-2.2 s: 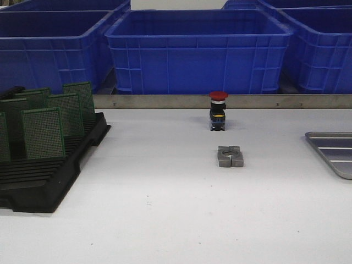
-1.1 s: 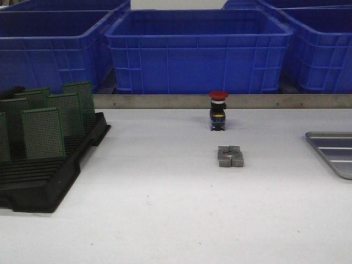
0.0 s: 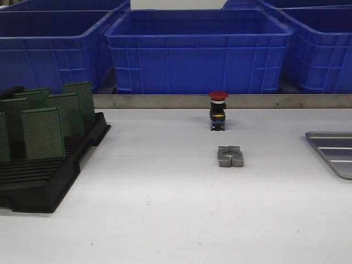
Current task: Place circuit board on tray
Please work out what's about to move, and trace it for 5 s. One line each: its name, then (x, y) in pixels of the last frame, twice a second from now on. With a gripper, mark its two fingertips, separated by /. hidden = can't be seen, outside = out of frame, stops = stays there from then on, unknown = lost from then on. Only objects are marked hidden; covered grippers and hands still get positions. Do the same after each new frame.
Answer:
large green circuit board: (43, 134) (43, 134) (43, 134) (43, 134) (43, 134) (43, 134) (42, 134) (56, 120) (92, 83) (128, 47) (174, 26)
robot's left gripper: outside outside outside (15, 70)/(1, 92) (32, 91)/(19, 113) (42, 122)/(30, 141) (44, 132)/(38, 143) (41, 136)/(40, 138) (50, 99)/(49, 99) (82, 37)/(82, 37) (187, 28)/(187, 29)

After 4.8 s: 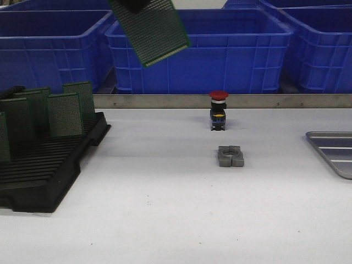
large green circuit board: (150, 25) (198, 26) (198, 26) (198, 26) (198, 26) (198, 26) (198, 26) (197, 27) (202, 29) (218, 35) (300, 53)
robot's left gripper: (147, 25)/(147, 25) (207, 30)/(207, 31) (207, 30)/(207, 31) (207, 30)/(207, 31) (207, 30)/(207, 31) (207, 30)/(207, 31) (207, 30)/(207, 31) (207, 30)/(207, 31) (207, 29)/(208, 32) (206, 26)/(209, 36) (206, 26)/(209, 36)
robot's right gripper: outside outside outside outside outside outside (252, 3)/(256, 11) (206, 38)/(212, 39) (207, 37)/(207, 37) (226, 47)/(226, 47) (317, 66)/(317, 66)

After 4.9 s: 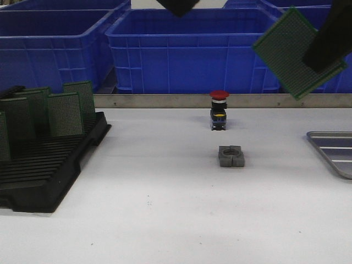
large green circuit board: (300, 53) hidden hidden hidden (350, 149) (350, 156) stops
robot's left gripper: (206, 26)/(209, 36) (206, 26)/(209, 36) (206, 26)/(209, 36) (206, 26)/(209, 36) (206, 26)/(209, 36) (206, 26)/(209, 36) (206, 26)/(209, 36) (125, 4)/(116, 24) (58, 40)/(54, 58) (66, 79)/(61, 97) (65, 106)/(59, 124)
robot's right gripper: (299, 67)/(299, 67) outside outside (345, 144)/(346, 144) (339, 138)/(351, 150) (340, 137)/outside stops

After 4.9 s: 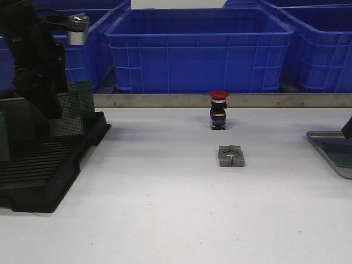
green circuit board: (65, 115) (65, 115) (62, 117) (64, 97) (94, 36) (130, 18) (169, 30) (193, 36) stops
robot's left gripper: (64, 102)/(59, 120) (64, 112)/(60, 125) (60, 121)/(59, 122) (62, 105)/(62, 105) (88, 46)/(88, 46) outside (200, 50)/(200, 50) (200, 50)/(200, 50) (200, 50)/(200, 50) (201, 49)/(201, 50) (203, 49)/(203, 49)
robot's right gripper: (339, 137)/outside (339, 137)/outside (339, 137)/outside (339, 137)/outside (339, 136)/outside (339, 136)/outside (331, 116)/(349, 134) (286, 16)/(291, 28) (232, 15)/(234, 24) (201, 41)/(205, 47) (201, 55)/(202, 56)

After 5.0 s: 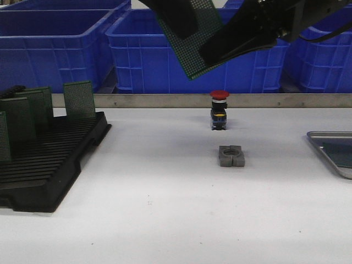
green circuit board: (194, 37) (199, 41) (296, 45) (317, 79) (339, 112) (351, 135) (349, 143) (347, 151) (345, 156) stops
robot's left gripper: (203, 49)/(203, 49) (201, 42)/(206, 56) (201, 41)/(207, 57) (201, 41)/(207, 57) (201, 41)/(207, 57) (201, 41)/(207, 57) (201, 41)/(207, 57) (201, 41)/(207, 57) (203, 41)/(209, 56) (206, 1)/(220, 11) outside
robot's right gripper: (201, 55)/(202, 56) (203, 60)/(203, 60) (294, 61)/(295, 62) (351, 102)/(351, 102) (345, 137)/(345, 138) (349, 142)/(349, 143) (345, 138)/outside (341, 133)/outside (346, 113)/outside (334, 45)/outside outside

